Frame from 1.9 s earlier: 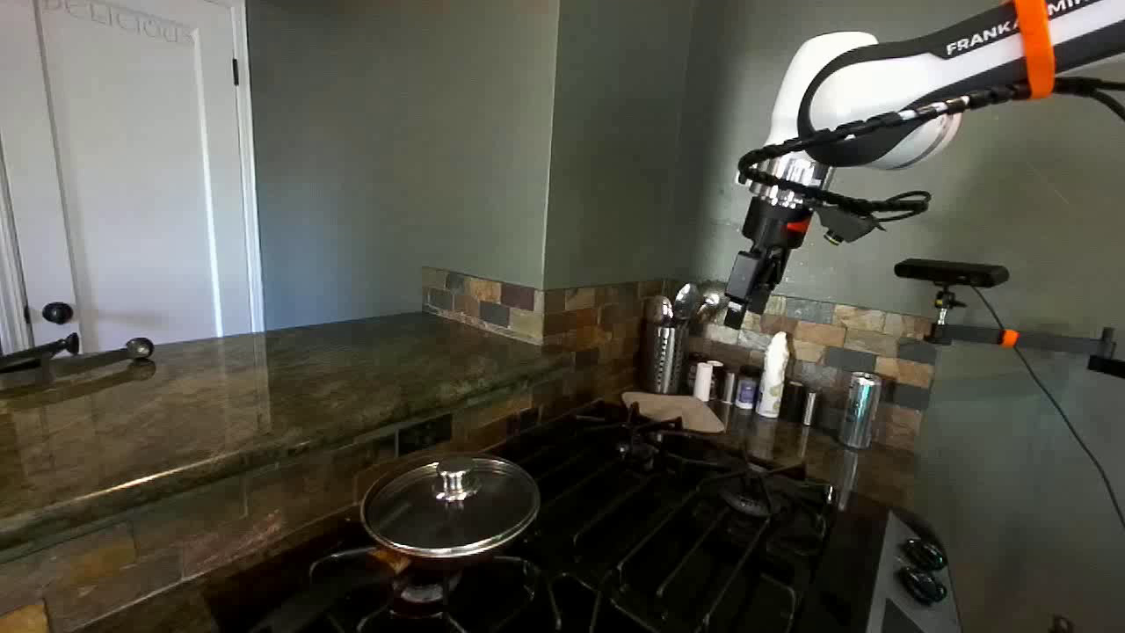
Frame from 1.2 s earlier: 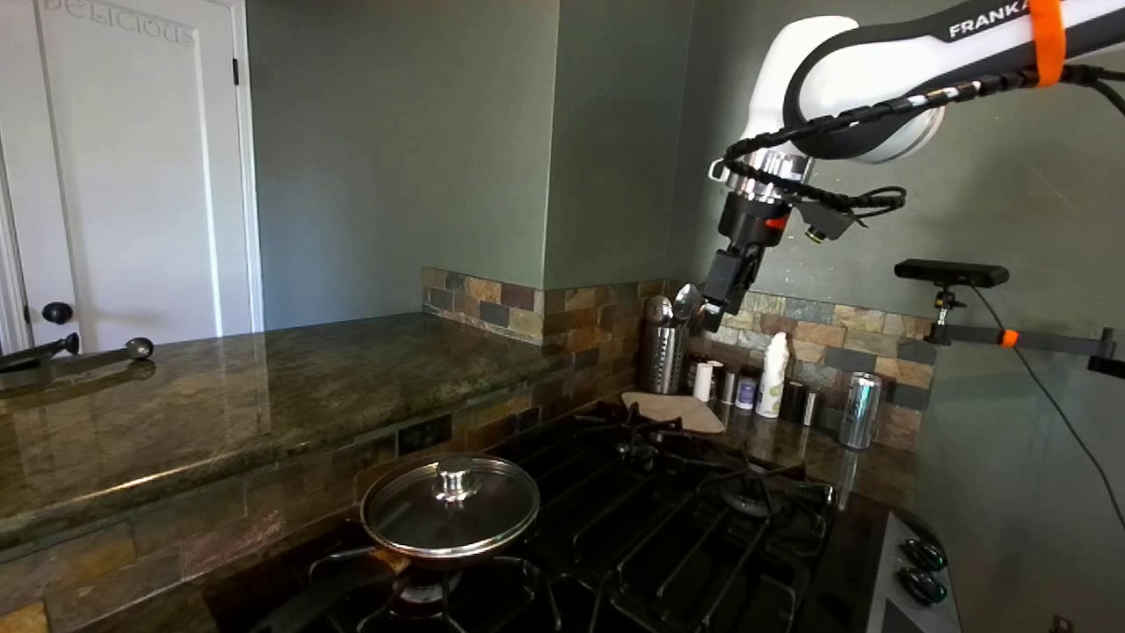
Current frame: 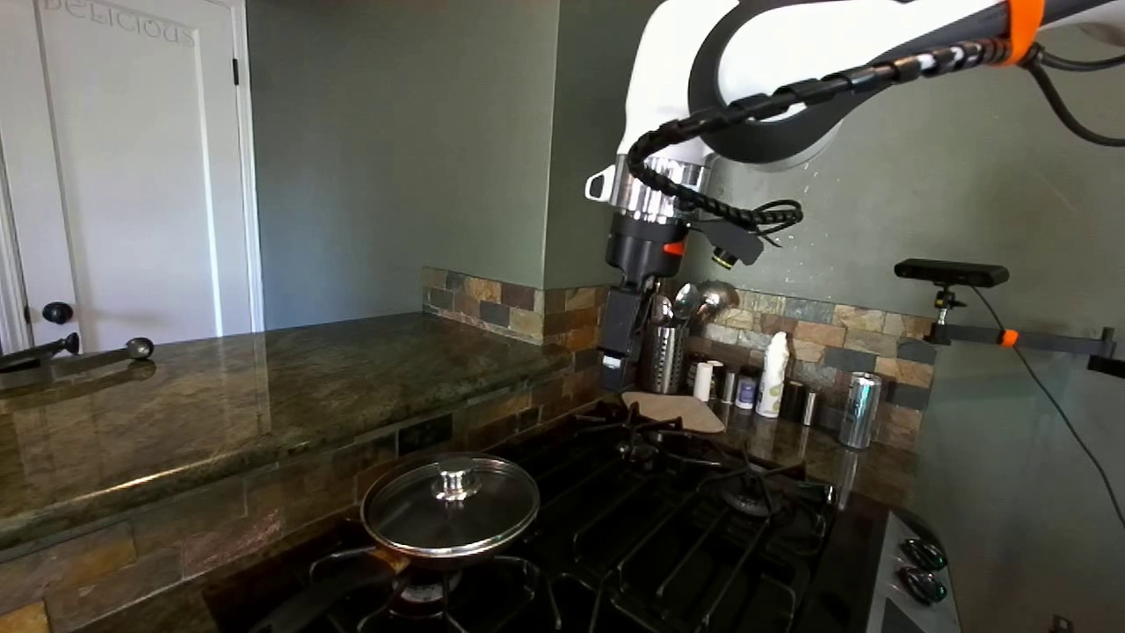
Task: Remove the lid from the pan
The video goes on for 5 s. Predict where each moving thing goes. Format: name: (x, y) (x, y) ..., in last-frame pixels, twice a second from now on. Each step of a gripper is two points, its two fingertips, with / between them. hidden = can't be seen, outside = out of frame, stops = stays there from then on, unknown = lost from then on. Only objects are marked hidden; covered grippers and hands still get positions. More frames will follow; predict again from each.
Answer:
gripper: (628, 360)/(612, 388) (585, 406)/(553, 436) (527, 427)/(488, 457) (495, 438)/(455, 471) (483, 451)/(445, 487) (478, 454)/(443, 491) (472, 453)/(439, 490) (475, 456)/(444, 492) (462, 467)/(445, 487) stops

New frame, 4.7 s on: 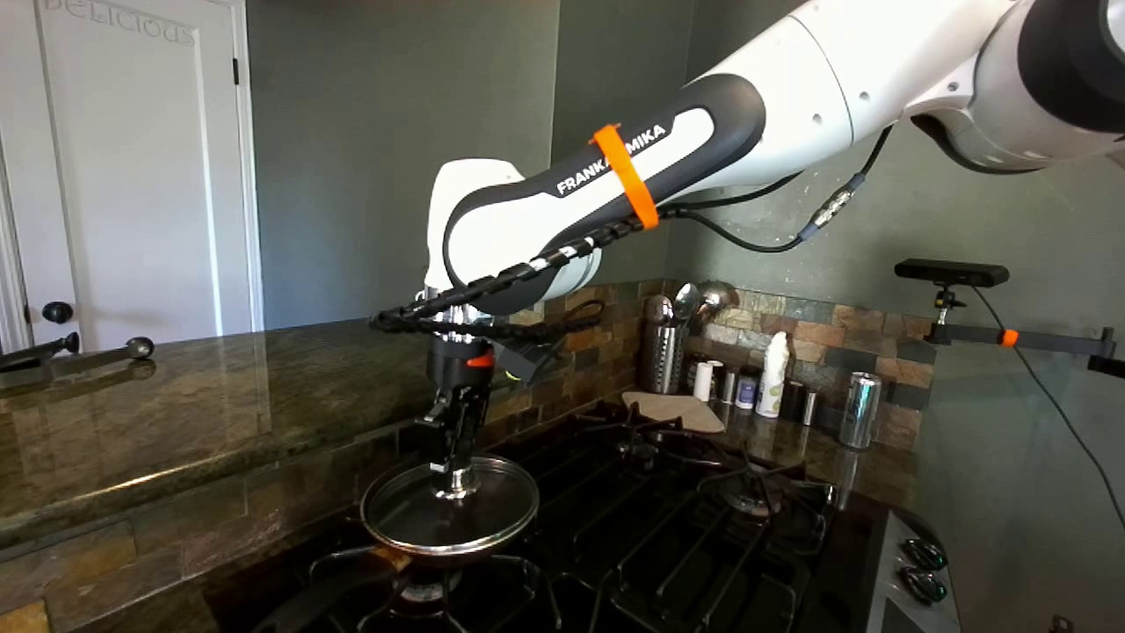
glass lid with metal knob: (450, 501) (450, 501) (450, 501) (450, 499) (450, 487) (458, 466) (491, 440) (545, 434) (582, 441) (598, 455) (604, 464)
gripper: (462, 467)/(445, 486) (466, 458)/(439, 488) (462, 468)/(444, 488) (462, 468)/(445, 487) (461, 455)/(444, 474) (464, 432)/(446, 450) (499, 408)/(480, 423) (555, 404)/(537, 417) (591, 415)/(572, 426) (609, 429)/(588, 439) (618, 437)/(598, 445)

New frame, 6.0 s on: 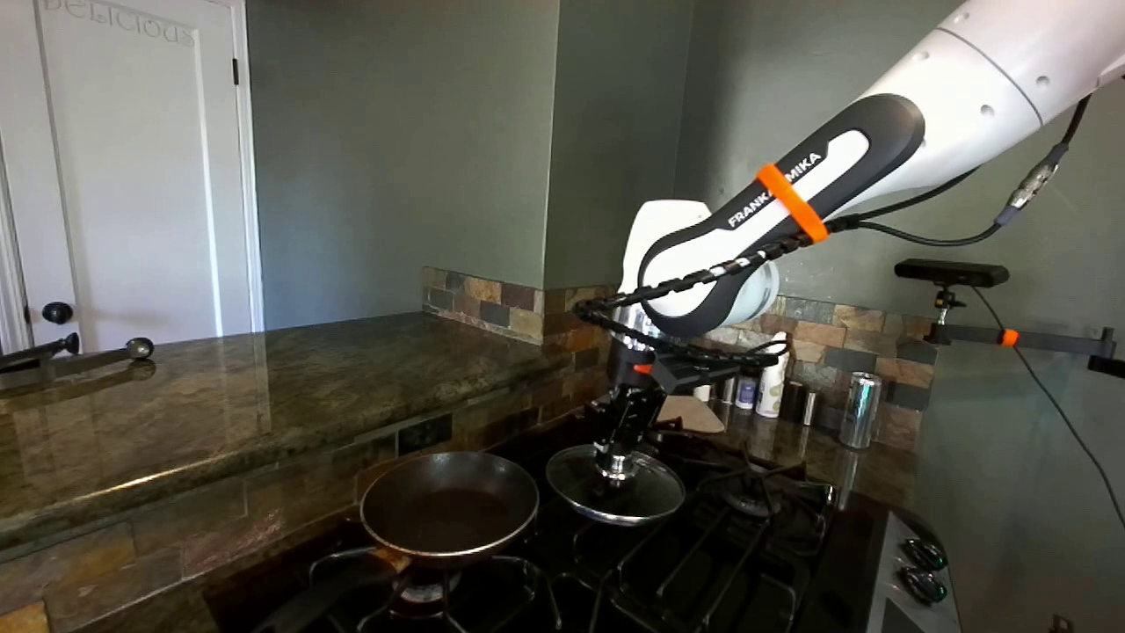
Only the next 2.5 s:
gripper: (625, 457)/(604, 465) (630, 464)/(608, 473) (638, 458)/(605, 471) (641, 433)/(600, 445) (644, 395)/(607, 408) (651, 375)/(616, 387)

